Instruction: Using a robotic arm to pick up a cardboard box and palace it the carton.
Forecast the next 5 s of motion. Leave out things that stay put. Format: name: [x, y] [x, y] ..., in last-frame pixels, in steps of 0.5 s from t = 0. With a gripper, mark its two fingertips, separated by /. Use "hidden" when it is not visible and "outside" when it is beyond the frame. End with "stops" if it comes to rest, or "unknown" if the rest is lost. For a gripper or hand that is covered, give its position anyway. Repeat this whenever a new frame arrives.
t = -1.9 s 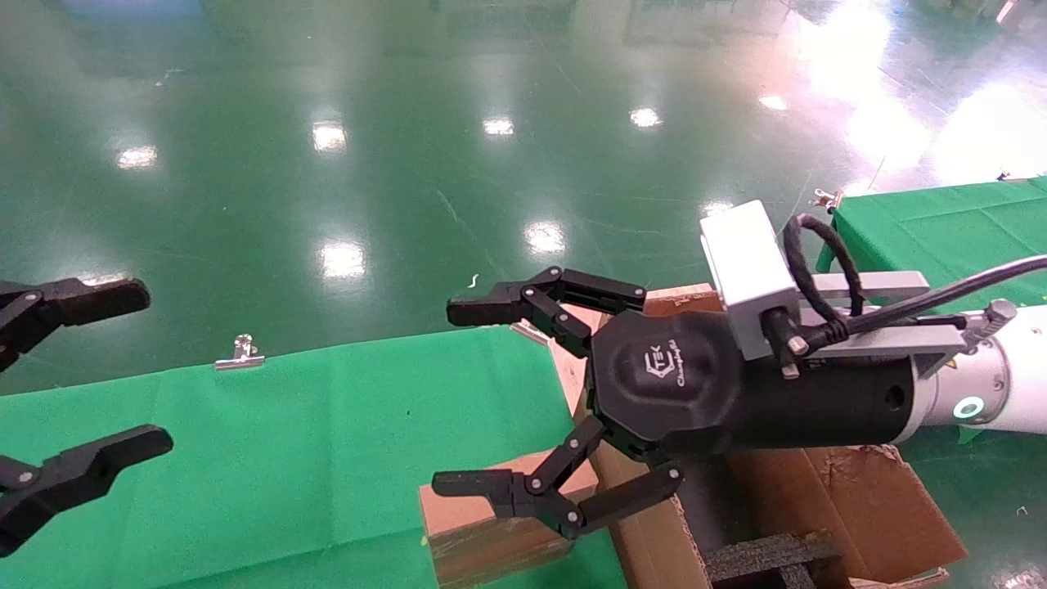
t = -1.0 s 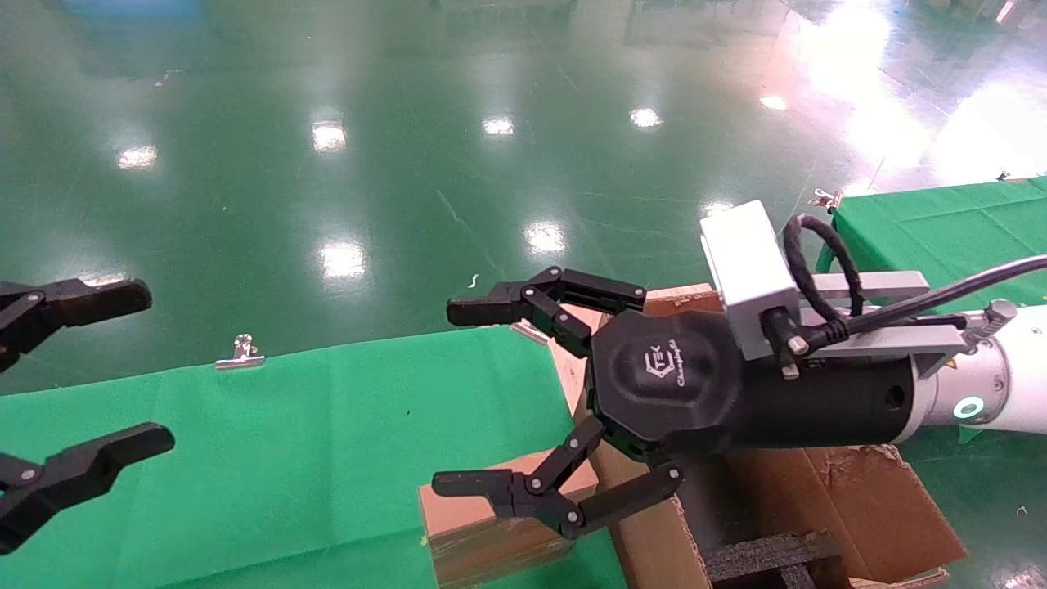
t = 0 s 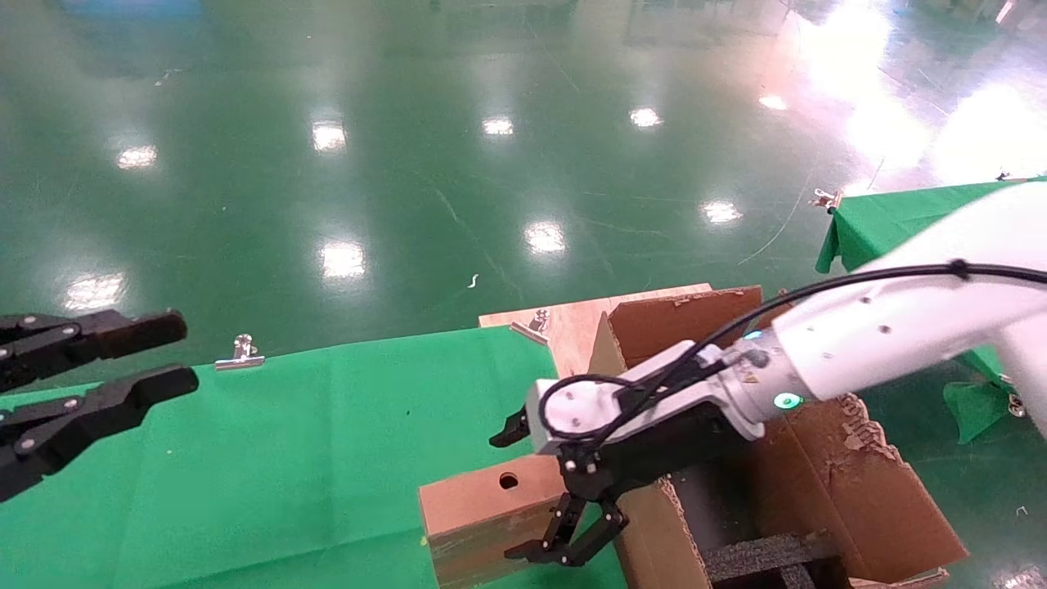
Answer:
small brown cardboard box: [507, 517] [507, 517] [507, 517] [508, 519] [506, 507] [490, 432] [522, 319] [638, 288] [701, 321] [765, 355] [814, 382]
robot's left gripper: [54, 401]/[41, 339] [57, 376]/[53, 358] [57, 370]/[55, 362] [57, 385]/[49, 350] [46, 421]/[27, 327] [28, 448]/[5, 315] stops
robot's right gripper: [514, 541]/[500, 453] [535, 532]/[508, 455] [548, 533]/[517, 461] [543, 530]/[516, 465] [533, 519]/[517, 481] [513, 449]/[506, 430] [535, 312]/[531, 292] [681, 272]/[680, 254] [823, 330]/[824, 314] [840, 354]/[842, 338] [840, 360]/[846, 348]

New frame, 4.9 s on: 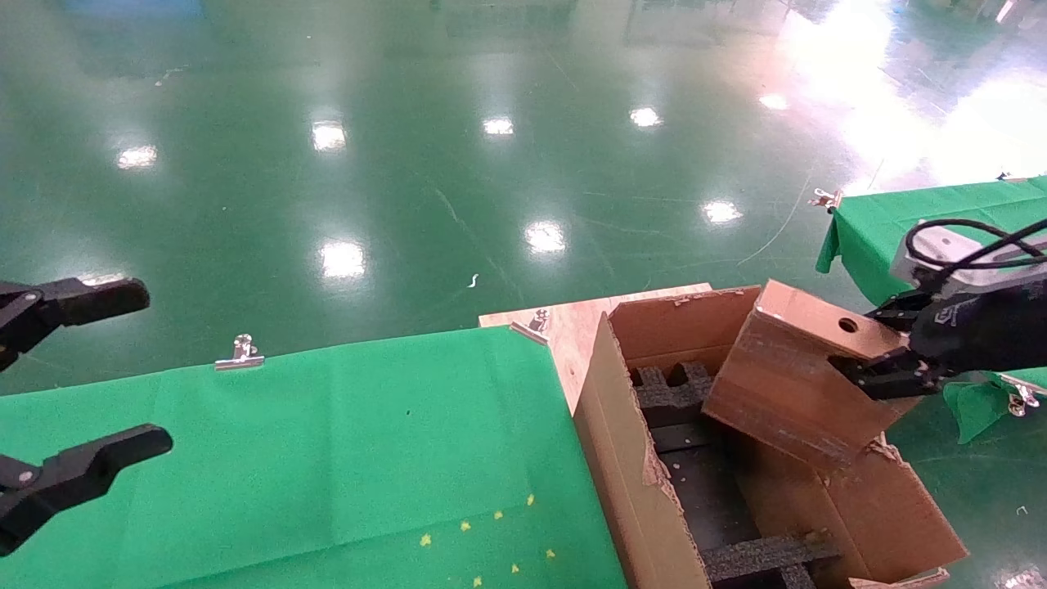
small brown cardboard box: [811, 376] [825, 403] [834, 424] [824, 423] [815, 422] [793, 434] [786, 456] [783, 472] [780, 475] [777, 476] [765, 481]
robot's right gripper: [838, 356]/[843, 343] [848, 382]/[859, 375] [848, 396]/[860, 392] [843, 395]/[856, 392] [832, 392]/[843, 390] [802, 407]/[812, 405] [788, 443]/[798, 441] [786, 471]/[795, 469] [779, 478]/[788, 475] [772, 463]/[791, 458] [744, 403]/[784, 392]

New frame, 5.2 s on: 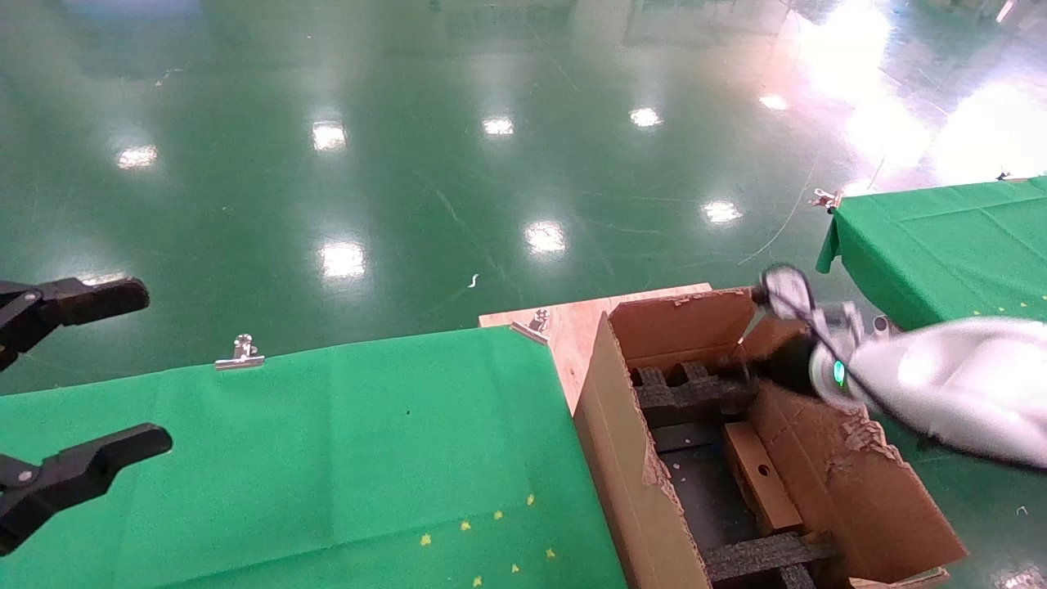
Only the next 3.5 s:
robot's right gripper: [719, 356]/[766, 343] [666, 258]/[722, 243] [660, 277]/[715, 261] [615, 348]/[664, 325] [542, 410]/[581, 372] [466, 451]/[491, 378] [439, 474]/[444, 335] [441, 476]/[444, 330]

